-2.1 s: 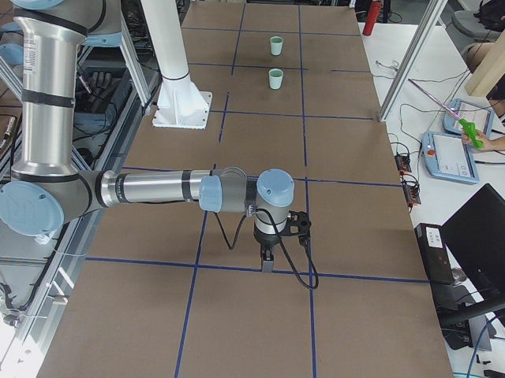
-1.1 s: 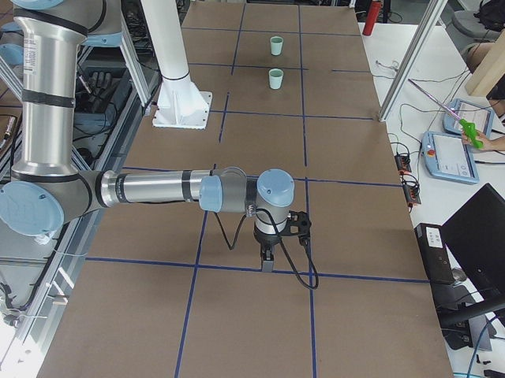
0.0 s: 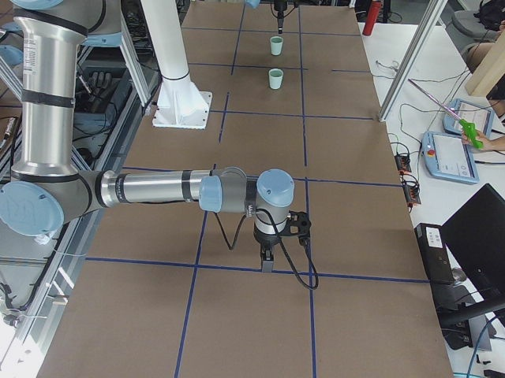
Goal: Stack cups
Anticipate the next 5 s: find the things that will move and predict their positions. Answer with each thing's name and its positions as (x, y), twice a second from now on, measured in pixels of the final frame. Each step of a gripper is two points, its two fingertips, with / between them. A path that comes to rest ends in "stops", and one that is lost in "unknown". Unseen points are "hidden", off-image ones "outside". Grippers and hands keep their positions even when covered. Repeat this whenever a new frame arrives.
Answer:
pale green cup: (276, 46) (276, 46) (276, 46) (275, 42) (274, 37) (273, 32) (275, 40) (277, 48) (277, 57) (277, 65) (277, 70)
right gripper: (280, 34)/(280, 30) (278, 38)/(278, 34) (276, 42)/(276, 39) (275, 38)/(275, 35) (274, 33)/(274, 31) (273, 28)/(273, 26) (275, 36)/(275, 34) (277, 44)/(277, 42) (277, 53)/(277, 50) (278, 61)/(278, 59) (281, 56)/(281, 52)

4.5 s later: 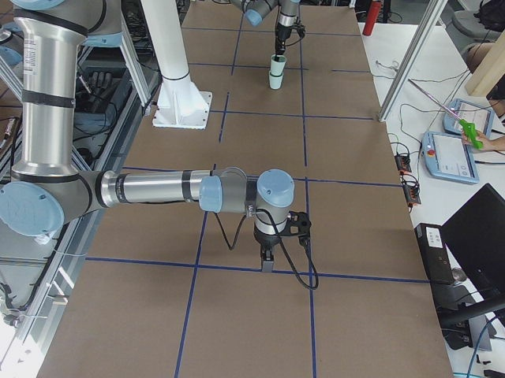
pale green cup: (277, 65) (277, 70) (276, 75) stops
right gripper: (278, 61)/(278, 59) (281, 56)/(281, 52) (285, 51)/(285, 46) outside outside outside outside outside outside outside outside

